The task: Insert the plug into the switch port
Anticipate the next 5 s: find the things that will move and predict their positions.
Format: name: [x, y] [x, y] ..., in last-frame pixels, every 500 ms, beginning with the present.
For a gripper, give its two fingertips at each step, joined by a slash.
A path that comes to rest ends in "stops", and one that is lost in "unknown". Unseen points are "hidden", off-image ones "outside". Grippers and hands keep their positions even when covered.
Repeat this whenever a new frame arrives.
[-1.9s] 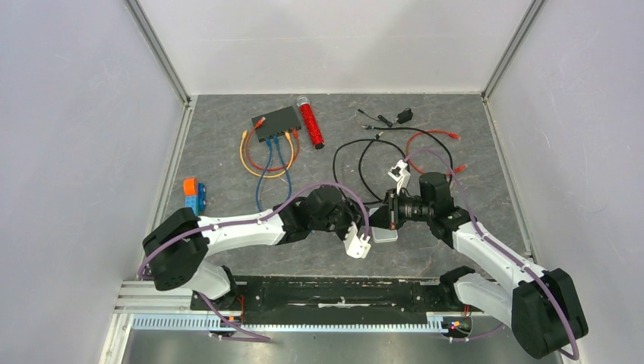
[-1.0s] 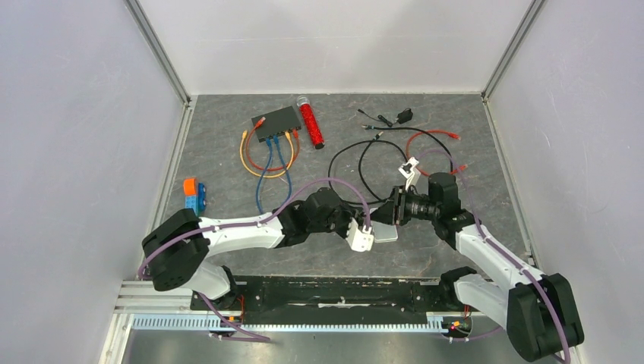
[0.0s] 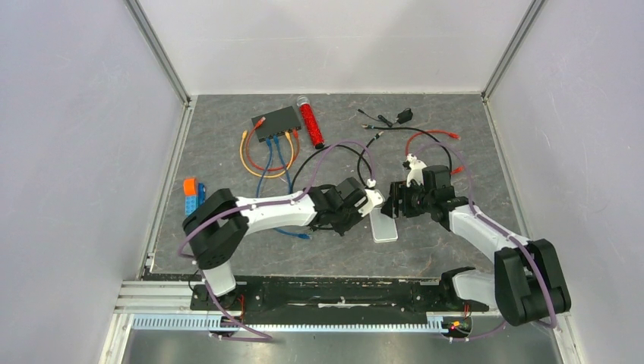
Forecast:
robot's right gripper: [383, 209]/[398, 206] [381, 214]/[390, 211] [377, 213]/[383, 211] [377, 212]/[382, 211] [377, 212]/[381, 211] [375, 212]/[380, 211] [373, 210]/[377, 209] [372, 214]/[376, 213] [366, 211]/[370, 211] [367, 214]/[371, 215] [372, 204]/[379, 206]

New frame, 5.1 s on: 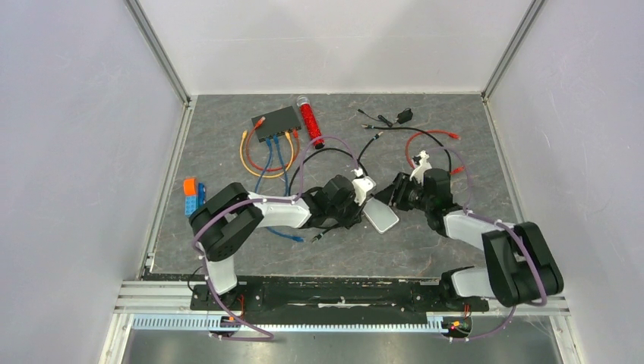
small white network switch: [380, 214] [388, 220] [388, 220] [388, 220] [388, 220] [388, 220] [388, 221] [388, 226] [388, 230] stops
long black cable: [370, 180] [372, 183] [372, 183] [372, 183] [372, 183] [375, 181] [372, 182] [363, 186] [355, 189] [342, 195] [333, 200]
red ethernet cable: [431, 154] [431, 154] [431, 154] [431, 154] [432, 154] [456, 124] [444, 130] [420, 135] [396, 141] [376, 143] [368, 140]
robot's left gripper: [359, 219]/[361, 220] [364, 219]/[368, 226] [332, 183]/[348, 197] [300, 182]/[318, 197] [300, 185]/[316, 199] [296, 183]/[313, 197] [295, 184]/[313, 198] [296, 184]/[313, 198] [296, 185]/[313, 198] [302, 184]/[318, 195] [327, 161]/[341, 175]
robot's right gripper: [375, 195]/[383, 197] [398, 177]/[410, 180] [450, 162]/[462, 171] [456, 167]/[465, 177] [465, 168]/[465, 168] [512, 88]/[513, 89] [467, 96]/[468, 96] [444, 100]/[445, 100] [407, 141]/[407, 141] [412, 89]/[412, 89] [413, 92]/[413, 92]

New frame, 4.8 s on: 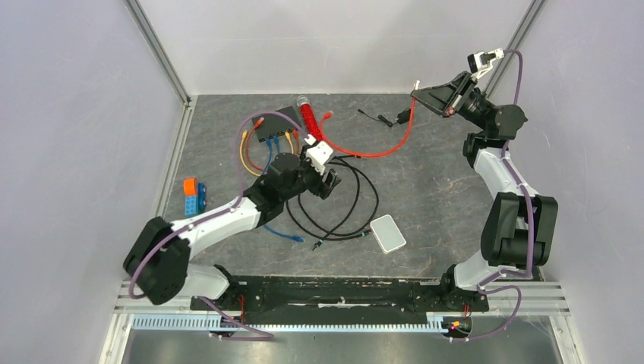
red ethernet cable: [370, 139] [364, 144] [328, 189] [326, 185] [321, 181] [318, 181] [317, 177] [316, 177] [317, 183] [316, 189] [310, 201]
robot's left gripper: [326, 164]/[340, 179] [303, 162]/[321, 172] [341, 164]/[354, 179] [356, 183]/[363, 192] [353, 194]/[353, 194] [349, 201]/[349, 201] [343, 191]/[343, 191] [340, 187]/[340, 187] [339, 187]/[339, 187] [334, 180]/[342, 191] [348, 180]/[353, 190]
robot's right gripper: [414, 91]/[413, 91] [400, 109]/[401, 109] [365, 163]/[365, 164] [365, 161]/[366, 161] [376, 155]/[383, 158] [369, 170]/[373, 168] [368, 170]/[374, 171] [360, 161]/[366, 164] [359, 160]/[359, 160] [358, 155]/[358, 155] [361, 161]/[361, 161]

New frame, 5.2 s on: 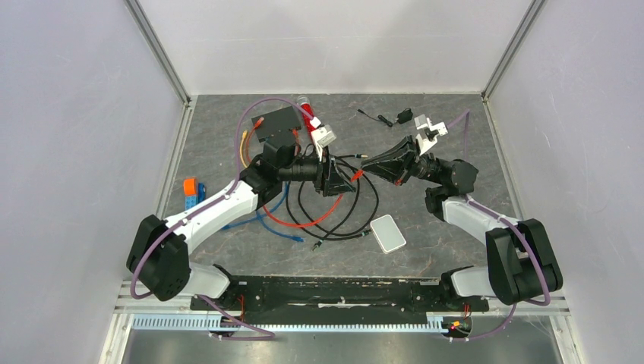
red ethernet cable: [307, 207] [308, 211] [308, 214] [308, 217] [298, 231] [296, 253] [322, 269] [342, 266] stops
robot's left gripper: [351, 180]/[356, 189] [356, 174]/[359, 181] [358, 178]/[359, 181] [360, 182]/[360, 182] [343, 182]/[343, 182] [342, 217]/[342, 217] [360, 249]/[360, 249] [369, 246]/[369, 246] stops
robot's right gripper: [362, 163]/[362, 162] [362, 166]/[362, 165] [362, 167]/[362, 167] [361, 168]/[361, 168] [372, 152]/[377, 144] [389, 185]/[398, 186] [391, 221]/[402, 222] [390, 222]/[397, 223] stops

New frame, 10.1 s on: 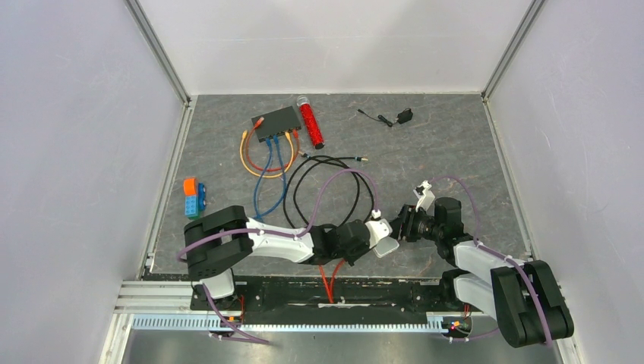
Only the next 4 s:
small white network switch: [382, 240] [381, 240] [380, 239] [380, 237] [382, 231] [385, 226] [385, 207] stops
long black cable: [327, 201] [327, 201] [327, 201] [327, 201] [328, 199] [328, 195] [327, 184] [326, 186] [325, 189]
red ethernet cable: [333, 272] [338, 272] [340, 271] [341, 270] [344, 268] [344, 257] [340, 230] [351, 234] [364, 240]
robot's left gripper: [363, 248]/[363, 248] [362, 247]/[362, 247] [362, 247]/[362, 247] [364, 243]/[364, 243] [370, 238]/[370, 238] [368, 234]/[368, 234] [371, 201]/[377, 215] [363, 157]/[375, 175] [302, 148]/[319, 154]
robot's right gripper: [380, 230]/[388, 230] [379, 231]/[386, 230] [378, 231]/[384, 231] [378, 227]/[383, 227] [380, 219]/[386, 219] [382, 217]/[389, 219] [388, 205]/[397, 209] [392, 197]/[404, 201] [385, 170]/[397, 170]

